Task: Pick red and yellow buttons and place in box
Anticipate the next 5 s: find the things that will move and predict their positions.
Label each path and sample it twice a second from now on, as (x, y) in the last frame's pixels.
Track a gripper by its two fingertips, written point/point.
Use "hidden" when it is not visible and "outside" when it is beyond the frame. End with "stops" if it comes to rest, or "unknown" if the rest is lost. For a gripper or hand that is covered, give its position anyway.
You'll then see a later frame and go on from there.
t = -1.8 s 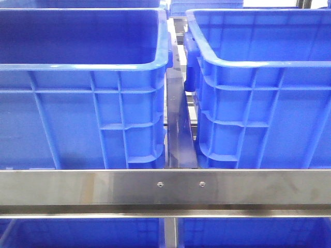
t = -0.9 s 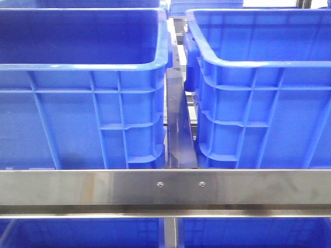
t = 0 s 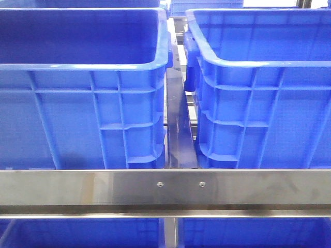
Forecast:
left gripper: outside outside (0, 28)/(23, 26) (21, 67)/(60, 64) (41, 96)/(80, 93) (52, 97)/(73, 96) (52, 88)/(70, 87) outside outside outside outside

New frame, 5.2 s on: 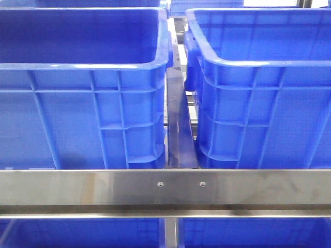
red push button: hidden hidden hidden hidden hidden hidden hidden hidden hidden (283, 7) (298, 36)

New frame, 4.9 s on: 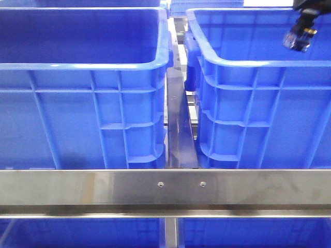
red push button: (302, 31) (283, 56) hidden (272, 66) stops
right gripper: (297, 7)/(320, 12) (275, 39)/(295, 43) (262, 55)/(282, 58) (251, 60)/(286, 63) outside outside outside outside outside outside outside

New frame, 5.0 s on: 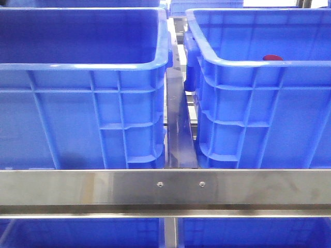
yellow push button: hidden hidden hidden hidden (16, 67) (25, 15) hidden hidden hidden hidden hidden
left gripper: (0, 6)/(3, 4) (0, 62)/(17, 60) (0, 83)/(23, 81) (0, 97)/(21, 96) (0, 82)/(16, 81) (13, 18)/(29, 15) outside outside outside outside outside

